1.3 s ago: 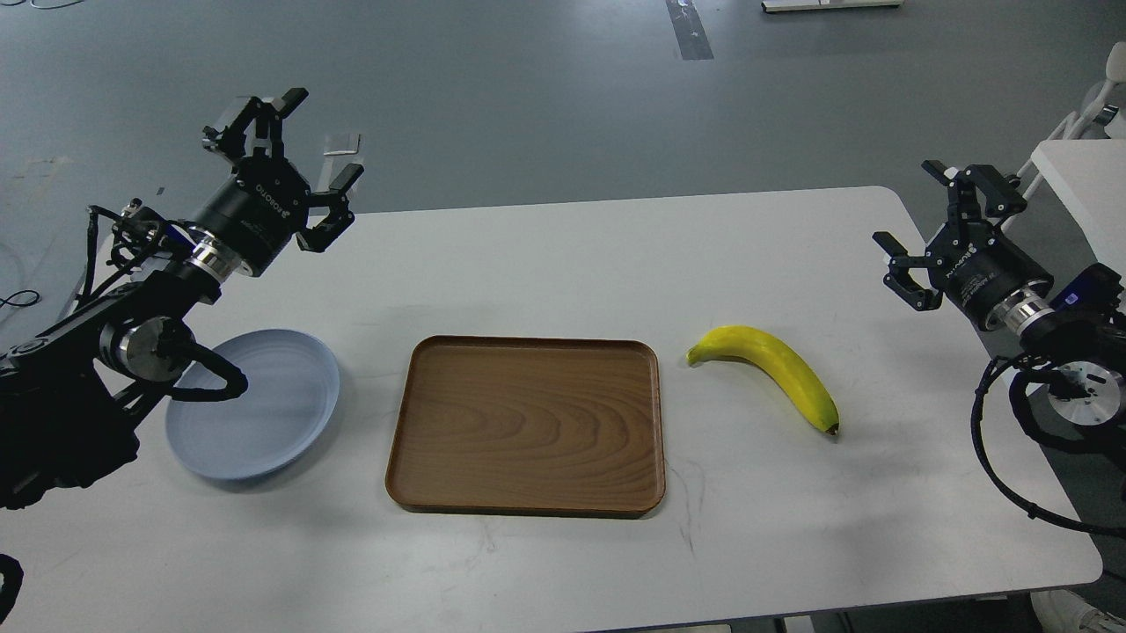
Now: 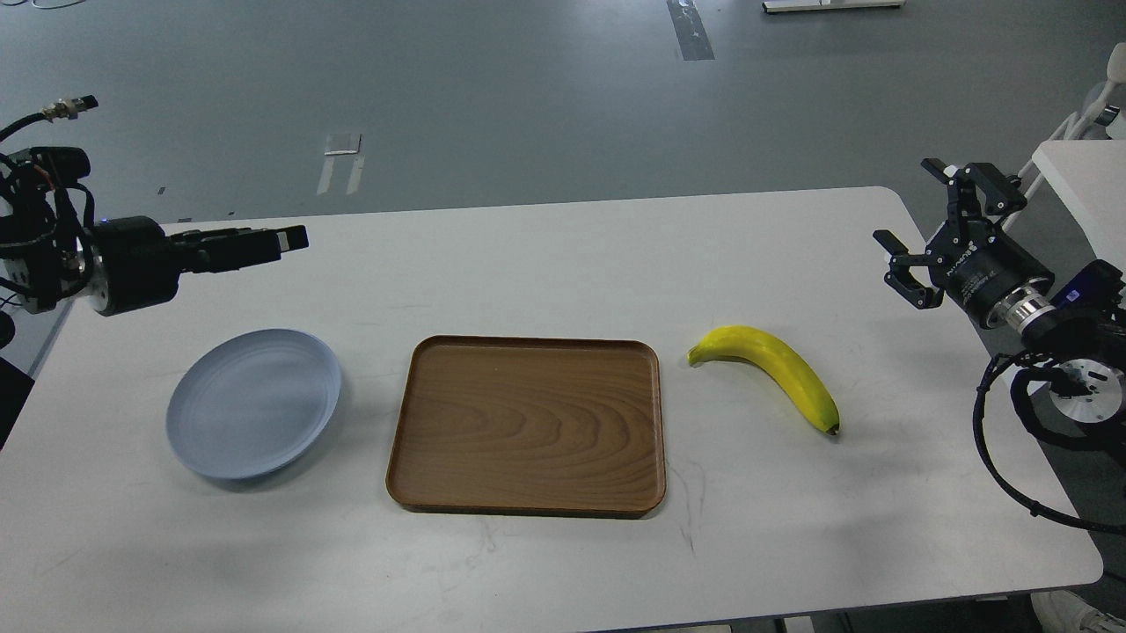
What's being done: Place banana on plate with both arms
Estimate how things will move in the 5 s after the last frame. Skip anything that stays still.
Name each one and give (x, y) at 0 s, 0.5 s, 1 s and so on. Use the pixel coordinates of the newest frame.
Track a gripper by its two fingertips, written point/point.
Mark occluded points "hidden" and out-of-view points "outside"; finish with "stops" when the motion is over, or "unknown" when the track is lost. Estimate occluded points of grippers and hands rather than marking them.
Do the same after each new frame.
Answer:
light blue plate: (253, 404) (251, 407) (248, 410) (245, 413) (299, 340) (448, 352) (544, 399) (550, 406) stops
robot's left gripper: (307, 232)/(259, 235) (205, 355)/(142, 345) (181, 402)/(147, 400) (177, 396)/(177, 396) (206, 320)/(206, 320) (435, 294)/(435, 294) (495, 348)/(495, 348) (523, 333)/(476, 321) (316, 61)/(347, 135) (207, 122)/(266, 188) (212, 118)/(271, 185)
robot's right gripper: (935, 160)/(887, 226) (927, 164)/(879, 230) (924, 167)/(877, 232) (919, 168)/(872, 233) (921, 165)/(873, 230) (935, 166)/(887, 231) (951, 177)/(903, 241) (949, 183)/(902, 247) (955, 190)/(913, 255) (870, 210)/(905, 247) (779, 343)/(831, 329)

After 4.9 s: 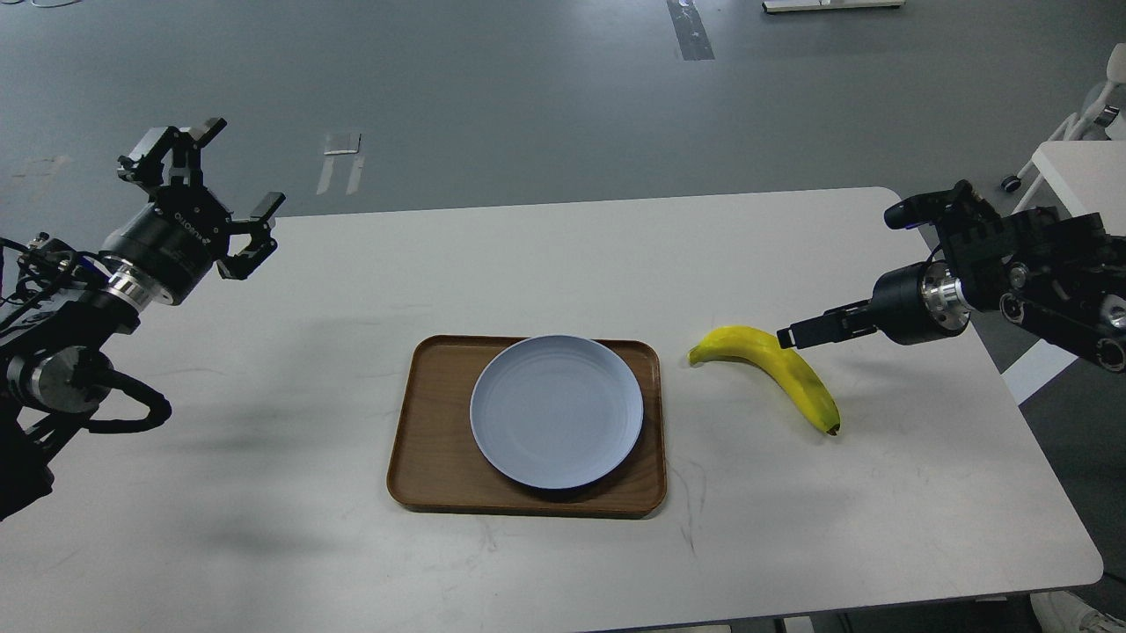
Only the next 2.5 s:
yellow banana: (771, 369) (771, 369) (771, 369) (707, 359) (591, 377) (545, 403)
robot's right gripper: (789, 327)/(841, 317) (756, 374)/(802, 354) (792, 384)/(792, 384) (732, 295)/(733, 294) (570, 385)/(576, 380) (552, 382)/(599, 349)

